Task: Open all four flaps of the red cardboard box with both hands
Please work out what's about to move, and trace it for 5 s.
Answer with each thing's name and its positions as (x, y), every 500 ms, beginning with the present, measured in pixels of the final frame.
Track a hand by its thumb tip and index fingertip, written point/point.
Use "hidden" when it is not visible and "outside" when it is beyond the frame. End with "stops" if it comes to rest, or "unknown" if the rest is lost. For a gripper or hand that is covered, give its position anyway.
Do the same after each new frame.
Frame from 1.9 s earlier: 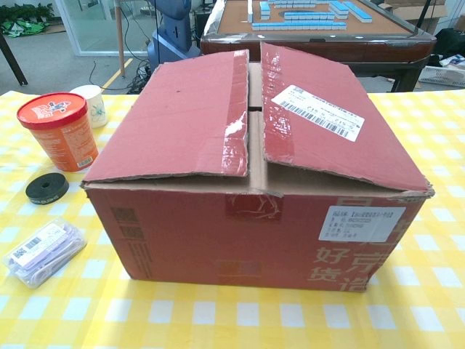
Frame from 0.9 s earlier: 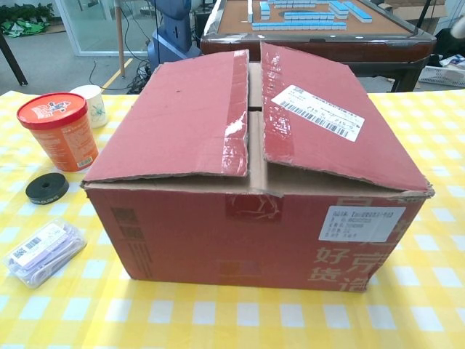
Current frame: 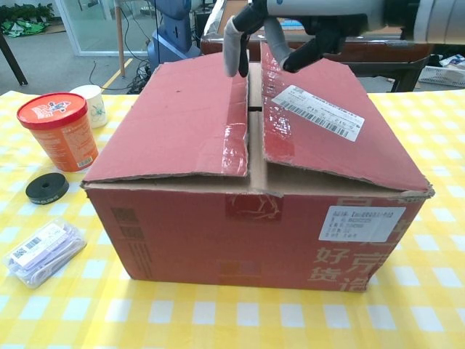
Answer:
red cardboard box: (256, 170) (256, 170) (256, 170) (256, 170) (260, 164) (267, 160) (264, 168) (261, 171) stops
left robot hand: outside outside outside outside outside outside outside outside outside (118, 81)/(179, 73) (221, 97)/(259, 95)
right robot hand: (270, 20)/(230, 75) (261, 40)/(230, 91) (274, 52)/(243, 100) (292, 24)/(258, 75) (356, 0)/(317, 10) outside outside outside outside outside outside

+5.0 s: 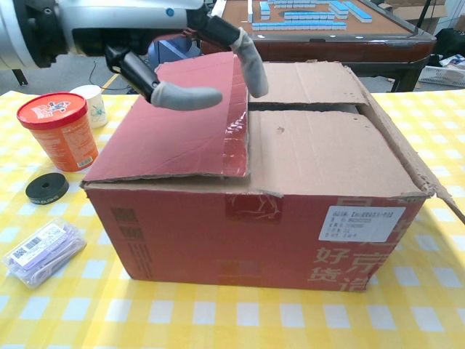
red cardboard box: (260, 172) (260, 172) (260, 172) (257, 171) (244, 170) (237, 164) (224, 156) (229, 164) (232, 169) stops
left robot hand: (221, 97)/(259, 95) (255, 96)/(273, 107) (260, 90)/(263, 115) (255, 81)/(248, 114) (231, 48)/(223, 87) (185, 0)/(177, 24) outside outside outside (7, 49)/(20, 49) (0, 52)/(8, 45)
right robot hand: outside outside outside outside outside outside outside outside outside (361, 90)/(316, 17) (327, 107)/(285, 39)

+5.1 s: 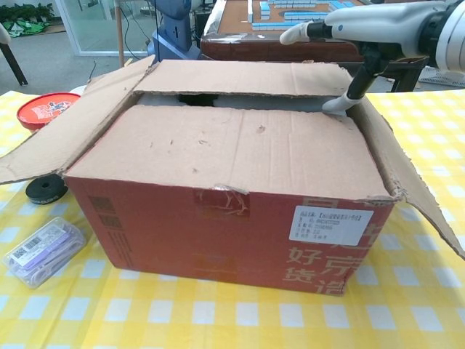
red cardboard box: (232, 169) (232, 165) (234, 153) (234, 156) (232, 169) stops
right robot hand: (323, 108)/(281, 40) (319, 65)/(283, 3) outside outside outside (397, 3)/(351, 16) (400, 29)/(342, 70) (371, 60)/(326, 102) (351, 73)/(316, 113) (359, 63)/(319, 105) (387, 30)/(335, 72)

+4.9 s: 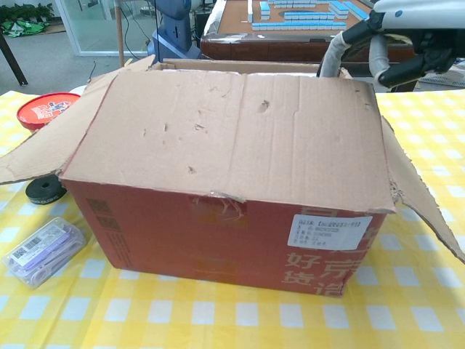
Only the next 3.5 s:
red cardboard box: (232, 169) (232, 156) (232, 147) (232, 143) (232, 142) (232, 166) (228, 197) (226, 205)
right robot hand: (379, 36)/(325, 84) (409, 14)/(363, 36) (427, 0)/(385, 7) outside outside (464, 29)/(381, 79) (464, 17)/(388, 67) outside

